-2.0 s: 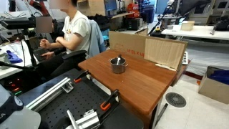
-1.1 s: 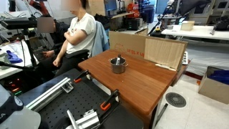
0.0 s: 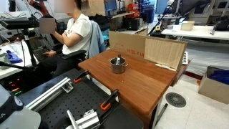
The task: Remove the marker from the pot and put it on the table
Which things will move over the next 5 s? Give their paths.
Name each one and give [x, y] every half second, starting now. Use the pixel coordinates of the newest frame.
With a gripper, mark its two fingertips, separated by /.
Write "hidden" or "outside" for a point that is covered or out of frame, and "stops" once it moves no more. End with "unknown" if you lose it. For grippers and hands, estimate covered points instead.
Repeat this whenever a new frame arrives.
gripper: outside [68, 8]/[55, 11] [89, 25]/[76, 28] [107, 39]/[93, 41] [114, 45]/[101, 46] [121, 53]/[108, 52] [126, 56]/[114, 54] [128, 57]/[116, 55] [126, 56]/[114, 54] [125, 59]/[116, 57] [121, 57]/[118, 57]

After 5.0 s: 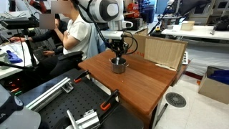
black and white marker: [117, 62] [118, 62] [121, 58] [127, 52] [137, 44] [131, 56] [126, 68] [127, 76] [135, 78] [139, 78] [143, 80]
gripper: [121, 57]/[118, 57] [121, 57]/[118, 57] [125, 53]/[122, 52] [130, 46]/[126, 46] [139, 34]/[135, 34] [135, 45]/[131, 45] [129, 60]/[125, 59] [128, 73]/[125, 71] [140, 74]/[136, 72] [146, 74]/[143, 72] [152, 76]/[148, 74]

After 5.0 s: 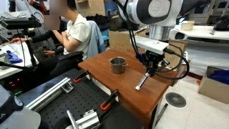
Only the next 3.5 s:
black and white marker: [143, 80] [148, 82] [148, 82] [147, 81] [148, 81] [150, 83] [149, 82] [147, 81]
gripper: [152, 76]/[148, 74] [157, 79]/[153, 77] [160, 80]/[156, 78] [168, 80]/[154, 74] [174, 70]/[157, 64] [171, 43]/[153, 40] [169, 46]/[152, 42] [169, 46]/[152, 42]

